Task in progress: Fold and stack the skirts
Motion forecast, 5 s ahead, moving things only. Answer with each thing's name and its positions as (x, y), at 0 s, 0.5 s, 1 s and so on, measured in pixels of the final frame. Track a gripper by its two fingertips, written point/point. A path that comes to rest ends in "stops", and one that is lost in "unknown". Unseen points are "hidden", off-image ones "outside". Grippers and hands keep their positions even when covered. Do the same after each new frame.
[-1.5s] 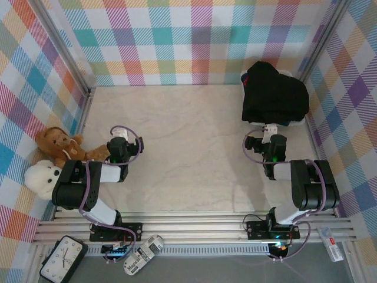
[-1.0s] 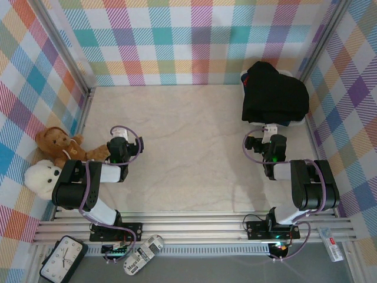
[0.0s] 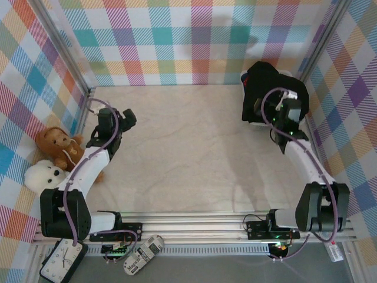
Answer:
black skirt: (274, 96) (267, 96) (261, 96) (228, 112) (201, 133) (201, 133) (201, 133) (201, 133) (203, 133) (204, 133) (204, 126)
robot's left gripper: (109, 124)/(127, 114) (109, 138)/(126, 124) (113, 138)/(129, 124) (118, 138)/(134, 124) (129, 145)/(144, 131) (148, 154)/(164, 142) (157, 158)/(174, 149) (161, 154)/(181, 150) (191, 154)/(208, 158) (206, 153)/(217, 157) (188, 128)/(188, 128)
robot's right gripper: (261, 102)/(280, 109) (262, 101)/(277, 106) (251, 99)/(252, 99) (192, 118)/(193, 118) (199, 125)/(218, 128) (221, 143)/(236, 153) (226, 132)/(238, 140) (230, 124)/(234, 126) (226, 109)/(226, 109) (223, 105)/(223, 105) (232, 93)/(233, 94)

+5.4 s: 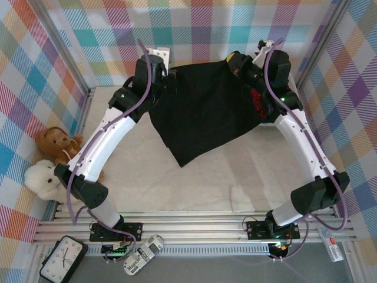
black skirt: (203, 107) (197, 99) (191, 117) (178, 134) (183, 133) (188, 131) stops
robot's left gripper: (170, 72)/(171, 72) (166, 78)/(166, 78) (166, 66)/(166, 66) (148, 95)/(168, 93) (151, 113)/(169, 108) (155, 124)/(171, 118) (159, 121)/(176, 115) (125, 144)/(144, 134) (129, 162)/(144, 149) (144, 162)/(150, 155) (143, 166)/(150, 158)
robot's right gripper: (230, 57)/(230, 57) (229, 73)/(230, 73) (223, 72)/(223, 72) (201, 90)/(214, 100) (190, 130)/(205, 139) (199, 139)/(214, 149) (211, 139)/(225, 152) (227, 155)/(240, 166) (228, 161)/(234, 166) (226, 157)/(231, 161) (227, 158)/(231, 162)

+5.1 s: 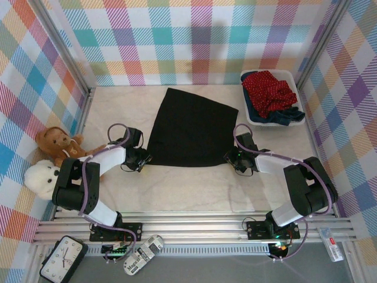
black skirt: (191, 130) (192, 130) (189, 139) (189, 138) (187, 135) (185, 133) (185, 132) (186, 136) (186, 149) stops
robot's left gripper: (144, 166)/(149, 160) (150, 158)/(150, 158) (137, 166)/(137, 166) (133, 153)/(133, 153) (140, 117)/(141, 117) (150, 100)/(150, 100) (155, 109)/(173, 102) (164, 128)/(180, 120) (157, 149)/(172, 138) (160, 133)/(176, 123) (157, 133)/(172, 123)
robot's right gripper: (227, 158)/(230, 162) (228, 160)/(228, 160) (229, 165)/(229, 165) (230, 165)/(230, 165) (234, 142)/(234, 142) (231, 131)/(232, 131) (216, 123)/(232, 134) (203, 132)/(219, 140) (203, 143)/(219, 147) (187, 128)/(202, 135) (199, 123)/(214, 132)

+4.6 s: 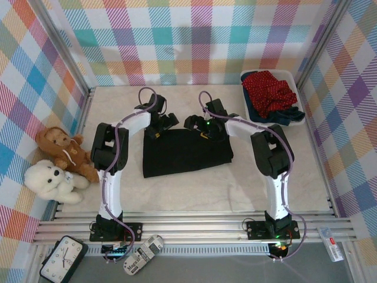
black skirt: (186, 152) (185, 151) (184, 150) (183, 149) (183, 149) (185, 148) (187, 147) (185, 147) (177, 148) (170, 149) (168, 149)
robot's left gripper: (159, 135)/(174, 125) (157, 133)/(172, 123) (157, 131)/(174, 122) (181, 153)/(195, 150) (180, 155)/(195, 152) (183, 153)/(199, 149) (147, 140)/(165, 132) (151, 153)/(155, 151) stops
robot's right gripper: (187, 126)/(201, 134) (204, 125)/(219, 134) (218, 137)/(233, 148) (219, 145)/(230, 156) (217, 147)/(224, 157) (224, 154)/(225, 155) (228, 153)/(229, 154) (226, 146)/(227, 146) (184, 133)/(185, 133) (160, 151)/(161, 151) (156, 153)/(157, 153)

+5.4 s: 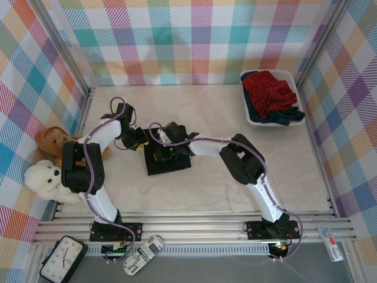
black skirt: (167, 150) (167, 150) (169, 152) (171, 153) (173, 153) (174, 153) (173, 152) (173, 150) (173, 150) (173, 150) (159, 142)
robot's left gripper: (142, 147)/(146, 144) (143, 141)/(146, 138) (152, 162)/(155, 159) (151, 145)/(158, 141) (159, 148)/(167, 142) (161, 152)/(169, 145) (152, 160)/(165, 148) (148, 152)/(165, 142) (142, 163)/(154, 152) (149, 164)/(155, 158) (151, 159)/(151, 159)
robot's right gripper: (156, 158)/(157, 158) (164, 138)/(166, 138) (174, 133)/(174, 133) (192, 153)/(195, 154) (182, 132)/(188, 131) (181, 135)/(182, 135) (178, 129)/(178, 129) (178, 133)/(192, 130) (169, 141)/(184, 144) stops

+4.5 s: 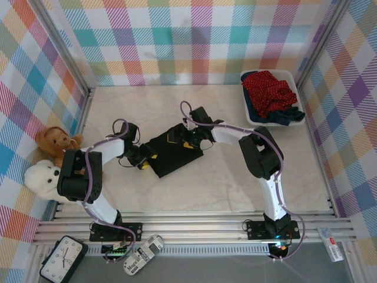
black skirt: (173, 150) (159, 142) (146, 134) (136, 129) (131, 127) (125, 126) stops
red polka-dot skirt: (269, 93) (269, 93) (269, 93) (269, 93) (269, 93) (269, 93) (268, 93) (267, 94) (240, 107) (213, 121) (207, 141)
robot's left gripper: (149, 164)/(156, 158) (151, 161)/(152, 160) (136, 136)/(136, 136) (109, 117)/(109, 117) (104, 123)/(107, 122) (103, 121)/(121, 113) (111, 123)/(127, 110) (108, 128)/(122, 114) (109, 126)/(123, 112) (113, 125)/(127, 110) (134, 125)/(149, 113)
robot's right gripper: (169, 141)/(183, 146) (170, 140)/(184, 144) (196, 117)/(211, 124) (210, 118)/(227, 125) (215, 119)/(232, 126) (248, 115)/(268, 123) (271, 97)/(292, 98) (272, 98)/(282, 98) (268, 84)/(268, 84) (217, 88)/(218, 88) (215, 134)/(233, 136)

